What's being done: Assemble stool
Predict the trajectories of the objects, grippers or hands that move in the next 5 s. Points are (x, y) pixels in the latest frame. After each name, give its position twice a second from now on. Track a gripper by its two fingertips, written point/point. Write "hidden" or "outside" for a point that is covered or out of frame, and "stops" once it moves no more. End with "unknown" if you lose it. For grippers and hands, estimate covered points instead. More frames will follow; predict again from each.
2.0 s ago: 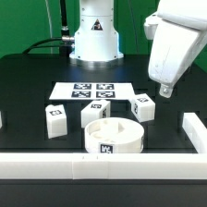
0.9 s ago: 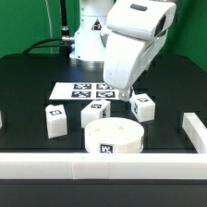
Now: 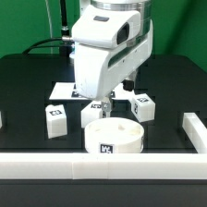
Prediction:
round white stool seat: (114, 137) (114, 137) (114, 137) (114, 137) (114, 137) (112, 137) (112, 140) (116, 141) (138, 143) (162, 144) (164, 144)
gripper: (110, 108)/(127, 91) (109, 114)/(125, 100) (114, 125)/(129, 111) (118, 129)/(133, 114) (116, 135)/(131, 119) (121, 131)/(126, 126) (123, 128)/(124, 128) (124, 128)/(125, 128) (149, 133)/(149, 132) (168, 131)/(168, 130) (171, 132)/(172, 130)

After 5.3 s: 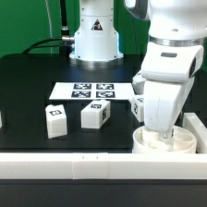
gripper: (168, 136)/(174, 123) (164, 103)/(175, 90) (151, 85)/(165, 74) (143, 86)/(168, 78) (139, 89)/(171, 85) (135, 92)/(169, 89) (130, 95)/(164, 92) (129, 93)/(162, 91) (127, 94)/(159, 91) (128, 97)/(160, 94) (129, 109)/(160, 107)

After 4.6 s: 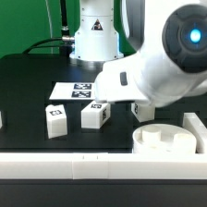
white stool leg with tags: (143, 107) (143, 107) (143, 107) (145, 106) (158, 87) (166, 85) (170, 79) (172, 84) (180, 86) (186, 88) (188, 92)
gripper: (128, 99)/(159, 96) (130, 110)/(160, 107) (137, 110)/(154, 109) (139, 110)/(154, 109) (152, 90)/(169, 88) (158, 90)/(176, 88) (160, 81)/(179, 79) (163, 86)/(182, 84) (172, 83)/(192, 80) (176, 82)/(197, 79) (179, 89)/(200, 86)

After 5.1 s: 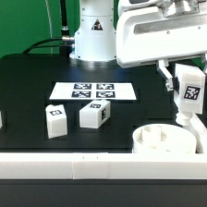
white stool leg with tags: (189, 93) (189, 100) (191, 107) (189, 111) (189, 113) (186, 115) (181, 117) stops
gripper: (178, 89)/(200, 86) (179, 97)/(200, 94) (181, 104)/(202, 101) (180, 110)/(201, 107) (179, 110)/(199, 108) (170, 111)/outside (167, 110)/outside (165, 85)/(205, 81) (168, 86)/outside (165, 84)/(204, 77) (165, 91)/(198, 82)

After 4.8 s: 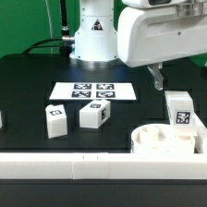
round white stool seat: (163, 144) (163, 144) (163, 144) (163, 144) (163, 144) (163, 143) (162, 143) (164, 142) (166, 142) (168, 143) (169, 143)
white stool leg with tags: (181, 117) (181, 117) (181, 117) (181, 117) (181, 117) (181, 117) (180, 117) (183, 117) (186, 117) (189, 118) (192, 118)
gripper: (166, 88)/(202, 80) (167, 93)/(193, 82) (174, 99)/(183, 85) (178, 101)/(174, 86) (187, 109)/(181, 92) (184, 111)/(180, 98) (182, 109)/(180, 100) (180, 109)/(188, 101) (180, 108)/(195, 102) (180, 107)/(201, 104) (183, 105)/(205, 106)

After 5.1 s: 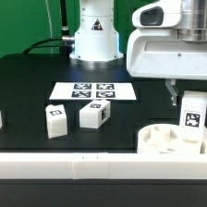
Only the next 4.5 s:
gripper: (183, 105)/(205, 107) (186, 104)/(205, 109) (189, 104)/(205, 110) (191, 103)/(205, 111) (184, 90)/outside (181, 92)/outside (181, 94)/outside (183, 97)/outside (188, 100)/outside (197, 103)/(200, 90)

